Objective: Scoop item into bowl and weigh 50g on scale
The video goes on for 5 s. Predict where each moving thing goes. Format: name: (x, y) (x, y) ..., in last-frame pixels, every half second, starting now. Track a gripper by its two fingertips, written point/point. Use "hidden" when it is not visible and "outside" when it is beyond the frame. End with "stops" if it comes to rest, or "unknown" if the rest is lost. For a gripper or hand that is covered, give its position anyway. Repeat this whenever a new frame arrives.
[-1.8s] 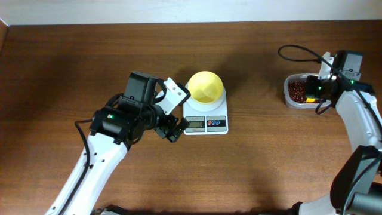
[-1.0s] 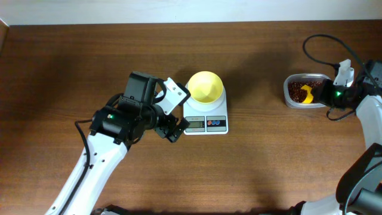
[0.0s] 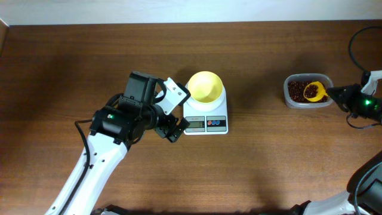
yellow scoop: (316, 91) (321, 85) (317, 78) (274, 74) (238, 73) (217, 76) (215, 74) (208, 76) (205, 78) (205, 75) (255, 63)
robot's right gripper: (332, 90)/(332, 90) (345, 86)/(345, 86) (332, 80)/(332, 80) (283, 76)/(283, 76) (252, 69)/(252, 69) (231, 72)/(231, 72) (225, 73)/(225, 73) (217, 77)/(217, 77) (216, 81)/(216, 81) (216, 80)/(216, 80) (242, 52)/(242, 52)

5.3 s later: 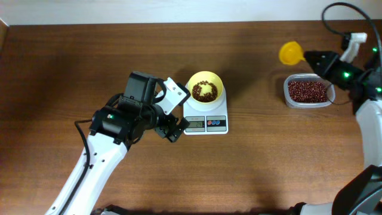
yellow scoop: (292, 54) (321, 83) (311, 94) (303, 93) (308, 90) (311, 85) (289, 77) (243, 77) (222, 78) (218, 77) (217, 75)
robot's right gripper: (305, 56)/(306, 56) (334, 82)/(334, 82) (314, 94)/(314, 94) (305, 90)/(305, 90) (317, 90)/(317, 90) (326, 87)/(326, 87) (316, 80)/(316, 80) (248, 83)/(248, 83) (235, 75)/(235, 75) (228, 76)/(228, 76) (228, 78)/(229, 78)

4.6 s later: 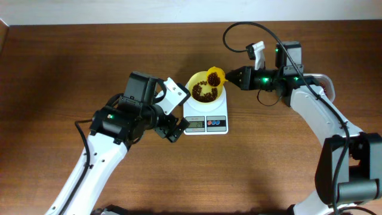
yellow scoop: (217, 77) (217, 74) (213, 76) (206, 81) (207, 78) (208, 75) (250, 44) (290, 59) (313, 88) (306, 94) (299, 94)
robot's right gripper: (228, 77)/(228, 77) (228, 77)/(228, 77) (228, 77)/(228, 77) (217, 83)/(217, 83) (219, 82)/(219, 82) (219, 79)/(219, 79) (246, 42)/(246, 42) (307, 53)/(307, 53) (324, 88)/(324, 88) (311, 90)/(311, 90) (305, 89)/(305, 89)

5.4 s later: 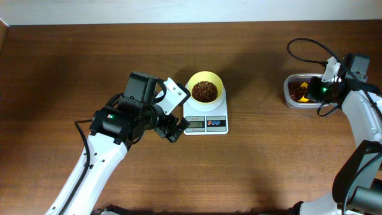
yellow scoop: (305, 93) (305, 89) (302, 86) (303, 80) (287, 72) (239, 64) (215, 69) (216, 74) (216, 74) (213, 74) (211, 75)
robot's right gripper: (312, 90)/(313, 90) (320, 82)/(320, 82) (311, 84)/(311, 84) (317, 80)/(317, 81) (299, 71)/(299, 72) (250, 64)/(250, 64) (222, 70)/(222, 70) (225, 76)/(226, 76) (225, 76)/(225, 76) (222, 76)/(223, 76) (221, 77)/(221, 77)

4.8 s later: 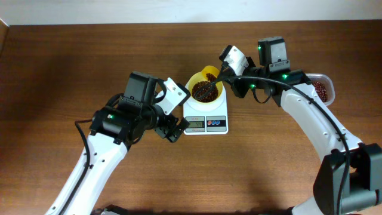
yellow scoop: (211, 75) (211, 75) (211, 74) (211, 74) (211, 73) (211, 67) (245, 45) hidden hidden (297, 94) (301, 93)
robot's right gripper: (221, 77)/(221, 77) (221, 77)/(221, 77) (221, 77)/(221, 77) (221, 77)/(221, 77) (221, 77)/(221, 77) (220, 72)/(220, 72) (245, 50)/(245, 49) (285, 50)/(285, 50) (312, 80)/(312, 80) (301, 86)/(301, 86) (313, 87)/(313, 87)

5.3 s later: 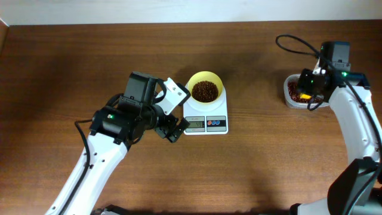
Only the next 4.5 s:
yellow scoop: (305, 91) (304, 89) (304, 87) (306, 85) (309, 82) (307, 83) (305, 83) (298, 83) (270, 70) (230, 67)
robot's right gripper: (311, 85)/(311, 85) (312, 85)/(312, 85) (308, 85)/(308, 85) (311, 78)/(311, 78) (314, 79)/(314, 79) (314, 81)/(314, 81) (313, 81)/(313, 81) (304, 81)/(304, 81) (288, 72)/(288, 72) (230, 64)/(230, 64)

